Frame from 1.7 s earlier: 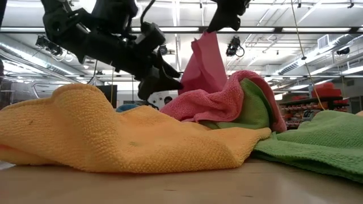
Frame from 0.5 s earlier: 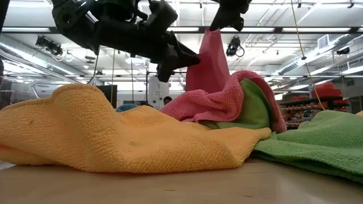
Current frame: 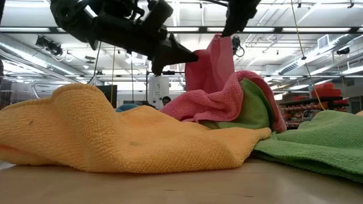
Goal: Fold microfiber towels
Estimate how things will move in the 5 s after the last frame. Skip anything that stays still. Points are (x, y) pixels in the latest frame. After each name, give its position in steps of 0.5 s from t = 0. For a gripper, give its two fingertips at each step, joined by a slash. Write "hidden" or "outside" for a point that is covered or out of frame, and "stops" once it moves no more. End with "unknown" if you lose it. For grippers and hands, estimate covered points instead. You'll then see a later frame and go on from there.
pink microfiber towel: (210, 80) (193, 86) (177, 92) (156, 105) (146, 104) (141, 105) (145, 107) (152, 110) (158, 112) stops
robot's left gripper: (197, 56)/(197, 57) (167, 51)/(166, 51) (136, 74)/(135, 74) (111, 91)/(109, 92) (93, 74)/(91, 74) (92, 74)/(90, 74) (92, 74)/(90, 74) (100, 68)/(97, 68) (112, 60)/(106, 59) stops
robot's right gripper: (224, 39)/(224, 39) (212, 40)/(210, 44) (213, 52)/(209, 58) (209, 58)/(206, 62) (187, 90)/(183, 86) (201, 99)/(193, 92) (204, 102)/(200, 98) (196, 82)/(194, 80) (203, 81)/(201, 80) (211, 78)/(204, 76) (206, 95)/(198, 88)

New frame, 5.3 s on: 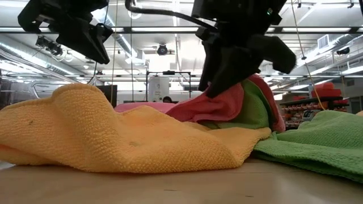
pink microfiber towel: (158, 112) (159, 112) (160, 111) (173, 99) (174, 93) (177, 90) (183, 91) (187, 93) (190, 94) stops
robot's left gripper: (109, 62)/(105, 62) (108, 63)/(104, 62) (112, 59)/(108, 58) (119, 56)/(115, 55) (138, 77)/(132, 79) (138, 92)/(134, 93) (146, 76)/(143, 74) (161, 80)/(159, 76) (162, 104)/(160, 103) (163, 117)/(161, 117) (166, 122)/(165, 123)
robot's right gripper: (210, 96)/(203, 90) (208, 95)/(205, 94) (200, 94)/(200, 94) (195, 67)/(195, 67) (199, 57)/(199, 57) (204, 48)/(204, 48) (207, 42)/(207, 42) (212, 51)/(212, 51) stops

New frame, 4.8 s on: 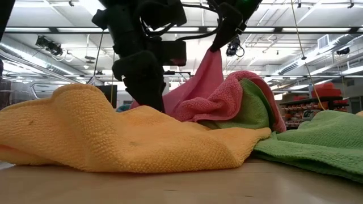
pink microfiber towel: (190, 94) (191, 94) (187, 94) (190, 91) (200, 84) (214, 79) (221, 79) (226, 89) (231, 98) (239, 103) (255, 106)
robot's left gripper: (165, 122)/(164, 123) (166, 122)/(165, 123) (161, 89)/(161, 89) (166, 57)/(166, 57) (184, 42)/(184, 42) (192, 30)/(192, 30) (194, 29)/(194, 29) (202, 38)/(202, 38) (197, 67)/(197, 66) (188, 74)/(188, 74) (190, 74)/(189, 73)
robot's right gripper: (213, 51)/(213, 51) (212, 51)/(212, 51) (222, 55)/(222, 55) (236, 57)/(236, 57) (248, 43)/(247, 43) (257, 45)/(257, 45) (251, 49)/(251, 48) (244, 52)/(244, 52) (256, 62)/(255, 62) (286, 76)/(286, 76) (326, 90)/(324, 91)

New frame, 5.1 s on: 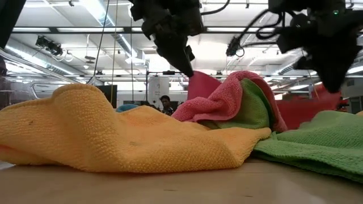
pink microfiber towel: (259, 107) (256, 109) (252, 111) (252, 111) (252, 111) (252, 112) (250, 119) (250, 120) (250, 120) hidden hidden
orange microfiber towel: (119, 136) (119, 136) (119, 136) (119, 136) (119, 136) (119, 136) (119, 136) (119, 136) (119, 139) (116, 154) (116, 154)
crumpled green towel: (246, 110) (246, 110) (246, 110) (246, 110) (246, 110) (246, 110) (246, 110) (246, 110) (250, 109) (267, 106) (268, 107)
green microfiber towel: (320, 144) (320, 144) (320, 144) (320, 144) (320, 144) (320, 144) (320, 144) (320, 144) (322, 145) (331, 150) (331, 150)
robot's left gripper: (192, 76)/(191, 76) (198, 73)/(192, 67) (197, 78)/(193, 74) (182, 78)/(180, 76) (173, 71)/(172, 69) (174, 68)/(172, 66) (174, 67)/(173, 66) (169, 70)/(167, 69) (166, 72)/(164, 71) (169, 70)/(167, 68) (163, 74)/(160, 73)
robot's right gripper: (344, 92)/(340, 94) (325, 91)/(318, 93) (272, 106)/(272, 106) (266, 110)/(267, 109) (255, 126)/(256, 125) (253, 135)/(254, 135) (264, 132)/(267, 131) (238, 109)/(239, 110) (234, 121)/(232, 122) (229, 113)/(227, 113) (209, 129)/(210, 126)

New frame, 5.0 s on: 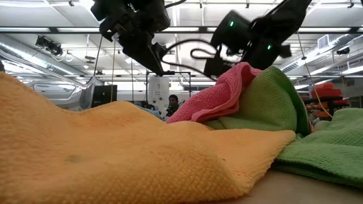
pink microfiber towel: hidden hidden hidden hidden hidden hidden (261, 103) (268, 92) (269, 89) (265, 85) (261, 81)
robot's left gripper: (163, 74)/(160, 73) (159, 77)/(156, 75) (158, 77)/(156, 76) (158, 77)/(155, 76) (155, 79)/(153, 77) (167, 72)/(164, 70) (200, 80)/(197, 80) (207, 94)/(206, 97) (203, 102)/(204, 104) (200, 114)/(200, 118) (199, 112)/(199, 113)
robot's right gripper: (209, 129)/(210, 126) (211, 137)/(212, 135) (207, 120)/(208, 119) (209, 127)/(211, 125) (212, 138)/(213, 137) (221, 106)/(221, 106) (234, 60)/(234, 60) (241, 36)/(241, 36) (243, 32)/(243, 32) (246, 20)/(246, 20) (254, 23)/(254, 23)

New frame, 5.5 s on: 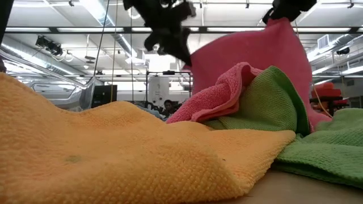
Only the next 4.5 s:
pink microfiber towel: (256, 77) (256, 82) (256, 87) (258, 96) (262, 111) (262, 120) stops
robot's left gripper: (194, 62)/(193, 62) (184, 56)/(183, 56) (180, 52)/(179, 52) (200, 70)/(199, 70) (211, 92)/(210, 92) (213, 103)/(213, 104) (208, 100)/(207, 101) (199, 122)/(195, 123) (189, 129)/(187, 130) (197, 112)/(195, 112)
robot's right gripper: (272, 21)/(271, 22) (275, 40)/(275, 40) (294, 31)/(294, 32) (313, 68)/(313, 69) (322, 107)/(322, 108) (321, 125)/(321, 126) (328, 118)/(327, 120) (283, 105)/(282, 108) (298, 112)/(292, 116) (313, 141)/(311, 142)

